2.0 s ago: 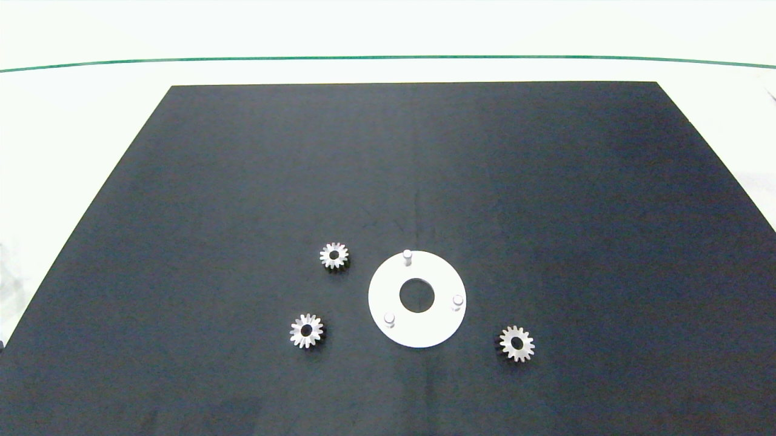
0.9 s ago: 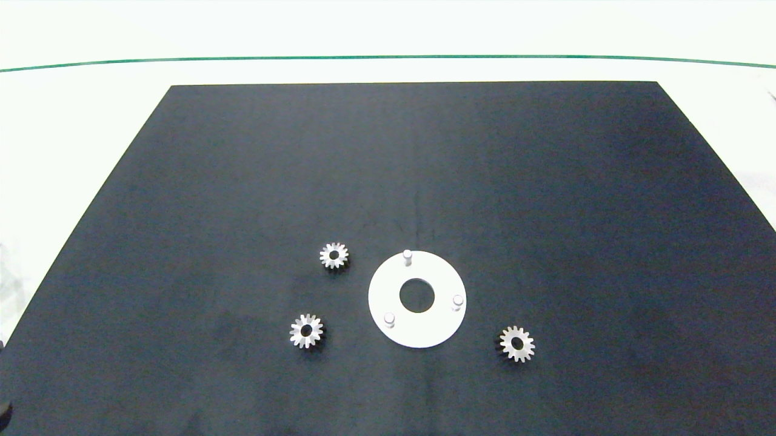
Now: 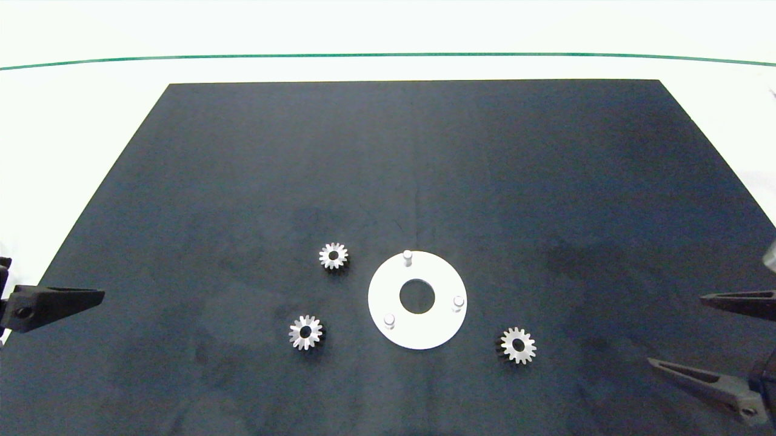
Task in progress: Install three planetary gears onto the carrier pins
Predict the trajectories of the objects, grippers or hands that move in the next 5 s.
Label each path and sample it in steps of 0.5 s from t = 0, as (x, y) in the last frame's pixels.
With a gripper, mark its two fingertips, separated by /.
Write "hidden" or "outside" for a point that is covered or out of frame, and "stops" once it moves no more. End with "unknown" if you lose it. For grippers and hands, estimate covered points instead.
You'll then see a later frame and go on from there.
small silver gear: (517, 345) (517, 345) (517, 345) (517, 345) (517, 345) (517, 345) (518, 342) (520, 340) (524, 334) (509, 302) (481, 298)
robot's left gripper: outside/(92, 290) outside/(80, 290) outside/(66, 297) outside/(62, 299) outside/(59, 299) stops
robot's right gripper: (649, 357)/(700, 297) (555, 383)/(592, 312) (507, 373)/(545, 308) (504, 370)/(539, 314) (505, 366)/(534, 320) (509, 360)/(532, 324) (509, 352)/(526, 325) (513, 348)/(524, 331) (519, 337)/(525, 328) (509, 299)/(513, 294) (481, 299)/(485, 294)

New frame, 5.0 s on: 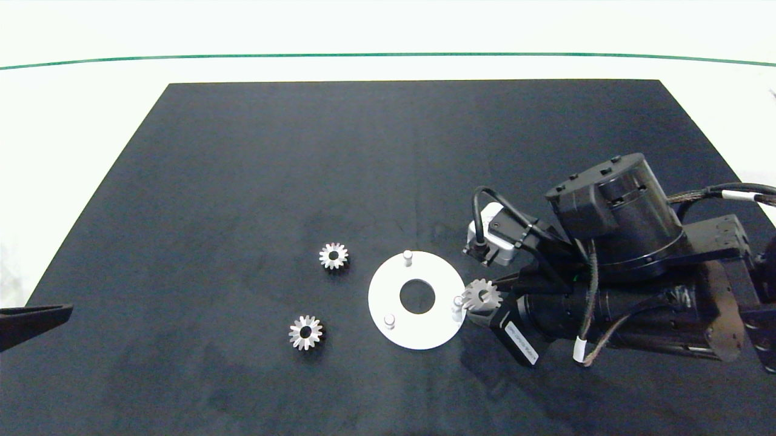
small silver gear: (481, 298) (469, 299) (466, 299) (464, 300) (462, 299) (460, 298) (459, 297) (459, 293) (463, 299) (464, 299) (462, 293)
robot's right gripper: (481, 299)/(485, 294) (466, 298)/(470, 294) (464, 300)/(468, 295) (463, 300)/(467, 296) (459, 293)/(463, 288) (458, 294)/(462, 289) (457, 296)/(461, 292) (458, 296)/(461, 291) (461, 300)/(465, 295) (464, 300)/(468, 295) (461, 293)/(465, 288)

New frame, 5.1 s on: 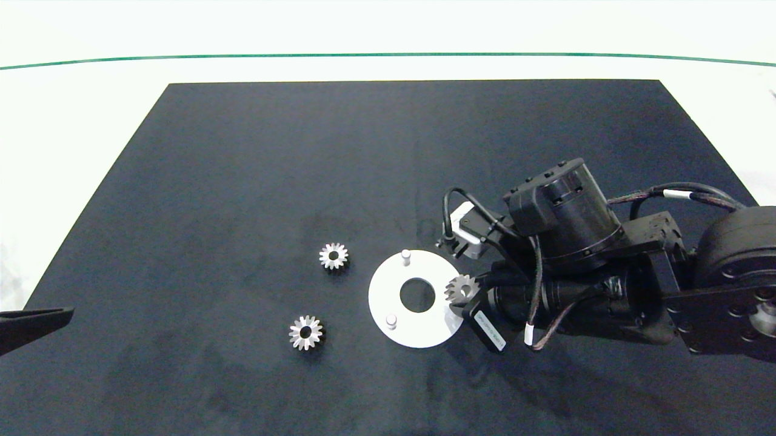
robot's left gripper: outside/(60, 309) outside/(59, 309) outside/(59, 309) outside/(59, 309) outside/(59, 309) outside/(69, 311) (73, 291)/(149, 338) (223, 294)/(289, 334) (234, 310)/(301, 353) (264, 312)/(331, 355) (274, 309)/(339, 346)
robot's right gripper: (461, 293)/(465, 288) (461, 296)/(465, 292) (461, 298)/(465, 293) (440, 324)/(485, 270) (442, 321)/(488, 267) (529, 305)/(585, 247) (669, 325)/(720, 245) (767, 314)/outside (771, 319)/outside (768, 320)/outside (765, 327)/outside

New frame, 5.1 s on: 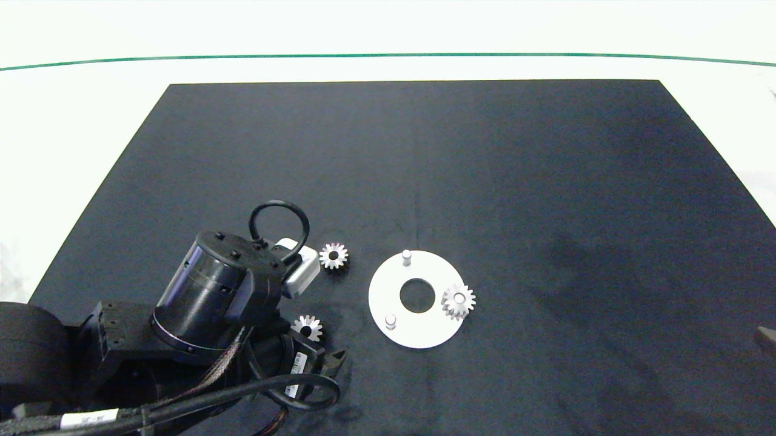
robot's left gripper: (274, 310)/(339, 347) (276, 314)/(340, 351) (279, 316)/(342, 353) (282, 313)/(345, 349) (282, 314)/(345, 349) (286, 319)/(340, 350) (292, 322)/(336, 348) (298, 327)/(333, 348) (303, 330)/(328, 344) (307, 333)/(322, 342) (311, 334)/(317, 338)
robot's right gripper: (765, 327)/outside (775, 336)/outside outside outside outside (775, 354)/outside stops

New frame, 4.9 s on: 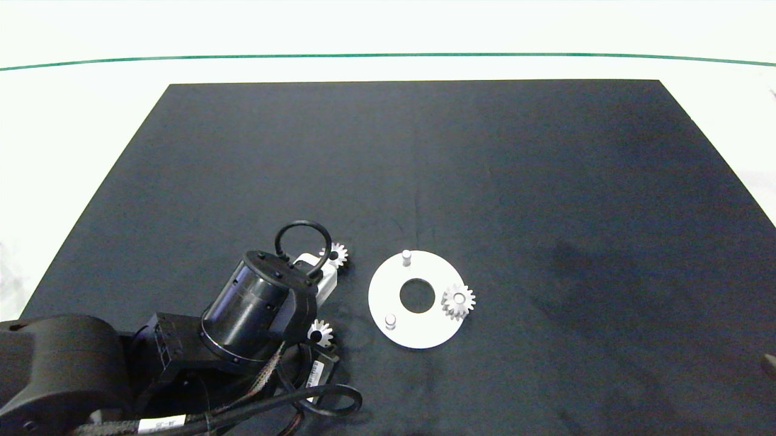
small silver gear: (316, 337) (316, 334) (306, 308) (352, 312) (392, 315) (393, 315) (393, 315) (393, 316) (389, 318) stops
robot's left gripper: (310, 334)/(318, 338) (314, 335)/(314, 335) (304, 309)/(304, 309) (336, 304)/(336, 304) (387, 312)/(387, 312) (392, 317)/(392, 317) (387, 311)/(387, 311) (383, 310)/(383, 310) (377, 313)/(377, 313) stops
robot's right gripper: (774, 357)/outside (771, 359)/outside (764, 368)/outside (769, 369)/outside outside outside outside outside outside outside outside

